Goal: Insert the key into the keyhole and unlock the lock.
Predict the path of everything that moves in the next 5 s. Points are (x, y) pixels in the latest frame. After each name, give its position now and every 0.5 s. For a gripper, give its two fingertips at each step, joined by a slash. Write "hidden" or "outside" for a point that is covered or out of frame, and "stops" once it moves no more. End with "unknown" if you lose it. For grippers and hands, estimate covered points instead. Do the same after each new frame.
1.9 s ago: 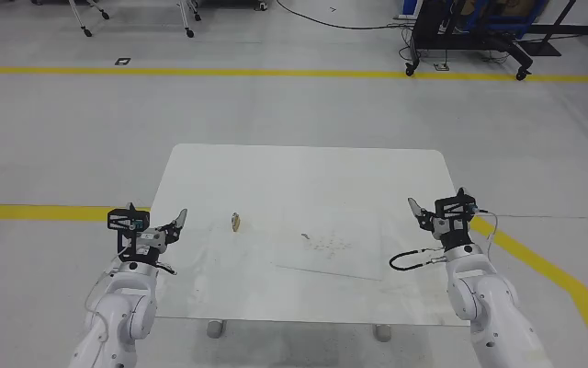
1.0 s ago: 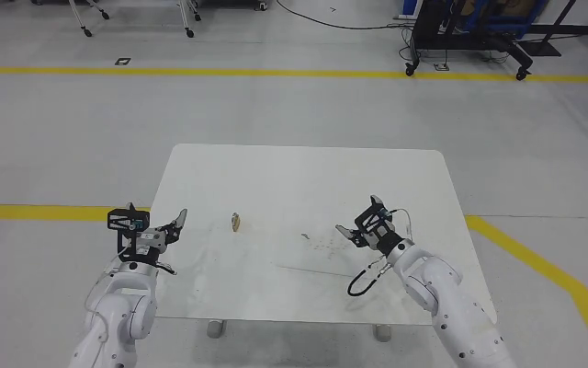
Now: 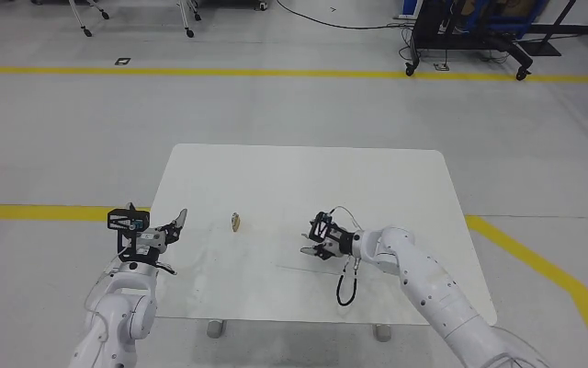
small silver key: (305, 236) (305, 236) hidden hidden hidden hidden (306, 225) (301, 223) (298, 210) (281, 209) (267, 208)
robot's left gripper: (130, 205)/(190, 211) (130, 205)/(190, 211) (130, 205)/(190, 211) (182, 200)/(235, 226) (246, 203)/(279, 244) (259, 205)/(286, 245) (234, 180)/(273, 215) (195, 178)/(244, 204) (203, 186)/(236, 195) (240, 204)/(235, 201) (262, 212)/(259, 214)
robot's right gripper: (301, 254)/(313, 222) (301, 235)/(303, 230) (301, 229)/(301, 229) (298, 228)/(299, 227) (294, 229)/(294, 228) (296, 228)/(296, 228) (304, 222)/(305, 222) (301, 219)/(301, 219) (305, 204)/(305, 204) (289, 200)/(289, 200) (271, 201)/(271, 201)

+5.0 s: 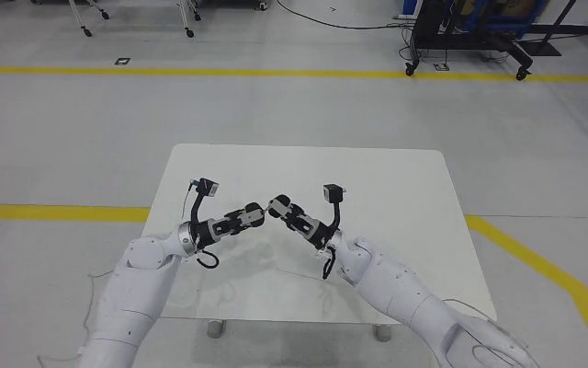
small silver key: (267, 208) (266, 212) (266, 214) (268, 216) (269, 217) (274, 233) (275, 238) (288, 227) (299, 218) stops
robot's left gripper: (262, 212)/(259, 214) (263, 212)/(262, 214) (265, 215)/(265, 215) (261, 210)/(261, 210) (265, 216)/(265, 216) (270, 233)/(270, 233) (271, 235)/(271, 235) (251, 215)/(263, 225) (223, 203)/(258, 219) (233, 209)/(253, 216) (232, 216)/(243, 220)
robot's right gripper: (271, 201)/(271, 201) (268, 205)/(268, 205) (268, 205)/(268, 205) (270, 208)/(269, 207) (278, 215)/(275, 212) (282, 234)/(283, 232) (278, 238)/(278, 238) (289, 229)/(289, 229) (305, 219)/(305, 219) stops

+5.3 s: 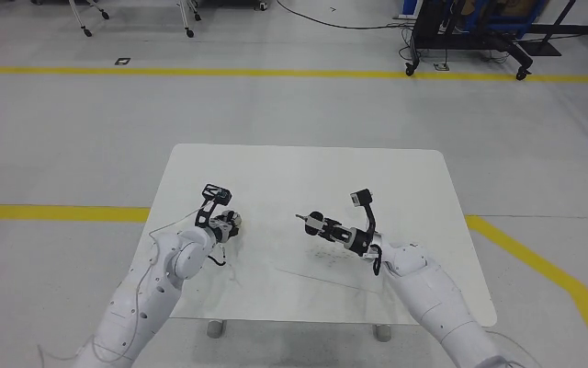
small silver key: (301, 217) (301, 217) (301, 217) (300, 212) (290, 190) (278, 187) (263, 197) (263, 204) (262, 212) (266, 201) (264, 212)
brass padlock: (236, 221) (239, 221) (248, 208) (252, 202) (259, 208) (262, 217) (260, 219) (258, 216) (256, 214) (249, 217) (246, 213)
robot's left gripper: (236, 218)/(237, 219) (238, 219)/(239, 219) (246, 203)/(247, 204) (245, 198)/(245, 198) (253, 204)/(252, 204) (259, 212)/(259, 212) (259, 209)/(258, 209) (252, 202)/(252, 201) stops
robot's right gripper: (305, 219)/(305, 219) (305, 219)/(305, 219) (305, 219)/(305, 219) (301, 220)/(301, 220) (292, 193)/(292, 193) (282, 190)/(282, 190) (270, 197)/(270, 197) (265, 224)/(265, 224) (265, 215)/(265, 215) (272, 204)/(272, 204) (268, 214)/(268, 214)

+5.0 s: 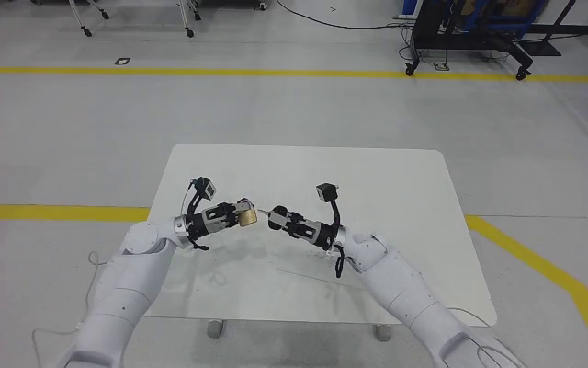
small silver key: (264, 212) (280, 206) (284, 206) (278, 206) (277, 205) (275, 203) (272, 202) (268, 202) (266, 205) (267, 207) (268, 208)
brass padlock: (246, 213) (253, 203) (261, 197) (264, 197) (265, 196) (266, 196) (264, 194) (261, 193) (260, 195) (262, 198) (264, 199)
robot's left gripper: (253, 205)/(253, 204) (261, 190)/(261, 190) (260, 190)/(260, 190) (268, 190)/(268, 190) (269, 190)/(269, 190) (269, 189)/(269, 189) (270, 190)/(270, 190) (262, 184)/(262, 184) (264, 186)/(264, 186) (267, 190)/(267, 189) (269, 192)/(269, 192)
robot's right gripper: (268, 214)/(268, 214) (293, 204)/(293, 205) (288, 206)/(288, 206) (275, 213)/(275, 213) (280, 206)/(280, 206) (278, 204)/(278, 205) (275, 201)/(277, 204) (273, 197)/(285, 215) (276, 205)/(264, 228) (270, 205)/(263, 219) (266, 210)/(266, 210)

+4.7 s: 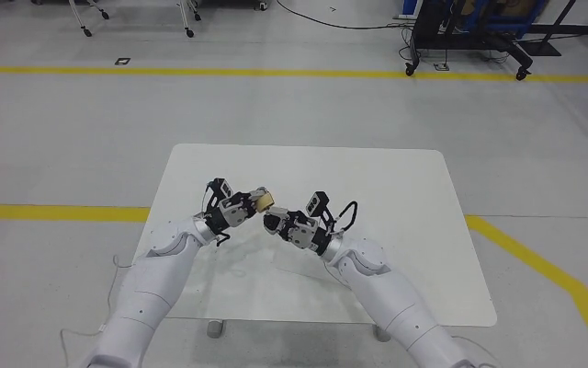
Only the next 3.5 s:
small silver key: (268, 208) (268, 209) (273, 206) (251, 213) (262, 223) (286, 233) (294, 240) (295, 242)
brass padlock: (264, 199) (264, 200) (264, 197) (247, 197) (262, 209) (280, 223) (289, 231) (290, 233)
robot's left gripper: (268, 191)/(268, 191) (270, 193)/(270, 192) (262, 187)/(261, 187) (253, 182)/(253, 182) (268, 196)/(268, 196) (278, 214)/(278, 214) (284, 227)/(292, 223) (262, 212)/(282, 200)
robot's right gripper: (269, 207)/(264, 216) (267, 210)/(267, 210) (277, 208)/(277, 208) (280, 199)/(263, 227) (326, 185)/(296, 213) stops

